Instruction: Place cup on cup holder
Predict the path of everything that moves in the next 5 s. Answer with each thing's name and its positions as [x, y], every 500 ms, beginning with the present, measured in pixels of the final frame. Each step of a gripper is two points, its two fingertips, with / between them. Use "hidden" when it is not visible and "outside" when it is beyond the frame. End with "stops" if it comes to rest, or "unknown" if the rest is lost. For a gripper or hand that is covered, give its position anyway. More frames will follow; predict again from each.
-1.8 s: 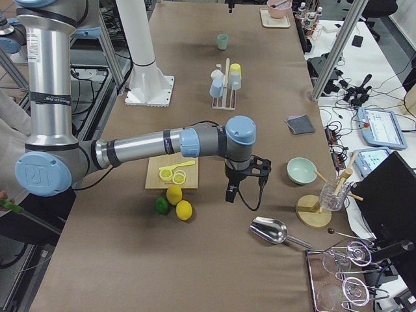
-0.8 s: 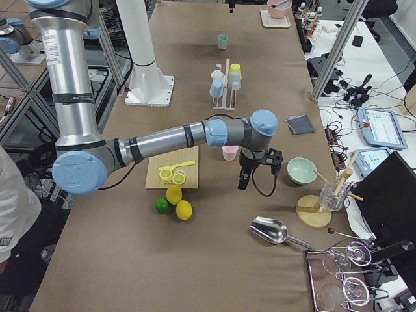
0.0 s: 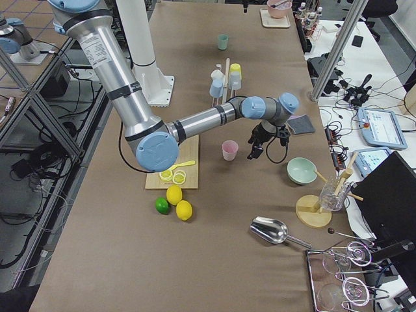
robot's left gripper: [247, 6]/[245, 11] [256, 7]/[258, 13] [254, 7]/[256, 15] [245, 17]/[247, 25] [239, 26]/[241, 33] [234, 32]/[235, 40] [231, 34]/[232, 42] [228, 36]/[229, 44] [225, 36]/[225, 43] [222, 36]/[222, 43] [220, 39]/[220, 45]
robot's right gripper: [249, 144]/[249, 158] [249, 140]/[250, 154] [247, 143]/[248, 157] [244, 143]/[245, 158] [242, 142]/[243, 156] [238, 143]/[239, 157] [236, 144]/[236, 157] [234, 145]/[234, 158] [231, 146]/[231, 159] [228, 147]/[229, 160] [227, 149]/[228, 160]

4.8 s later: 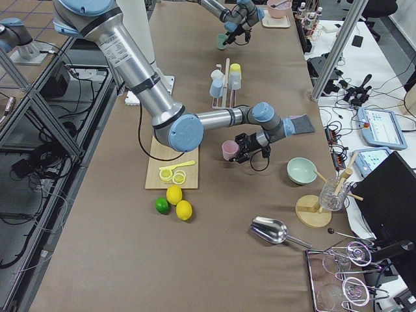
pink cup: [230, 150] [235, 148] [239, 147] hidden hidden hidden [257, 99] [257, 93] [255, 85] [252, 77] [248, 69]
green cup: [222, 42] [221, 42] [221, 41] [236, 32] [249, 24] [261, 18] [272, 13] [263, 17] [248, 27] [233, 38] [217, 50]
robot's left gripper: [221, 37]/[221, 44] [219, 40]/[219, 45] [221, 38]/[220, 44] [234, 28]/[235, 32] [250, 26]/[250, 30] [265, 25]/[265, 27] [277, 12]/[276, 13] [268, 16]/[264, 16] [252, 24]/[246, 25] [228, 43]/[221, 44] [222, 48]/[215, 49]
robot's right gripper: [228, 148]/[228, 160] [230, 148]/[230, 159] [241, 143]/[242, 155] [251, 135]/[256, 147] [255, 114]/[262, 125] [251, 98]/[260, 106] [249, 99]/[261, 102] [249, 93]/[262, 93] [248, 81]/[261, 80] [246, 72]/[259, 70] [241, 67]/[253, 65]

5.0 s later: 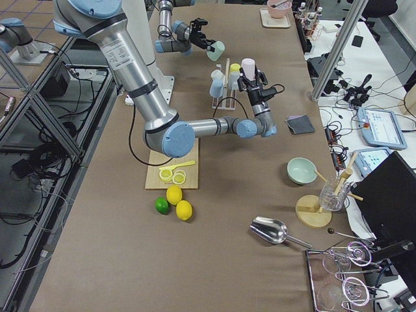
pink cup: [248, 69] [248, 68] [247, 67] [245, 68] [241, 69] [237, 70] [237, 71] [237, 72] [236, 79] [235, 85] [235, 88]
green cup: [216, 51] [219, 53] [221, 56] [222, 59] [220, 64] [218, 68] stops
robot's left gripper: [222, 48]/[215, 49] [225, 50]/[219, 52] [228, 53]/[222, 56] [229, 54]/[223, 57] [230, 53]/[221, 57] [241, 44]/[234, 49] [266, 36]/[263, 43] [272, 33]/[271, 41] [265, 26]/[264, 33] [255, 11]/[253, 17] outside/[237, 4]
robot's right gripper: [241, 67]/[253, 65] [240, 67]/[252, 64] [240, 67]/[252, 64] [237, 66]/[249, 63] [233, 70]/[244, 67] [231, 69]/[242, 66] [231, 71]/[242, 68] [230, 72]/[244, 68] [237, 69]/[253, 66] [256, 66]/[267, 71] [281, 76]/[277, 92]

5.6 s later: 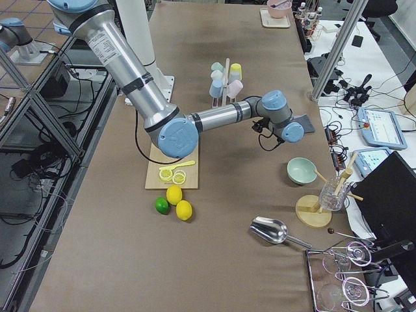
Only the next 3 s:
robot's right gripper: [268, 107]/[255, 120] [247, 126]/[238, 141] [222, 144]/[221, 162] [213, 162]/[216, 181] [225, 178]/[224, 198] [229, 192]/[226, 213] [230, 193]/[228, 213]

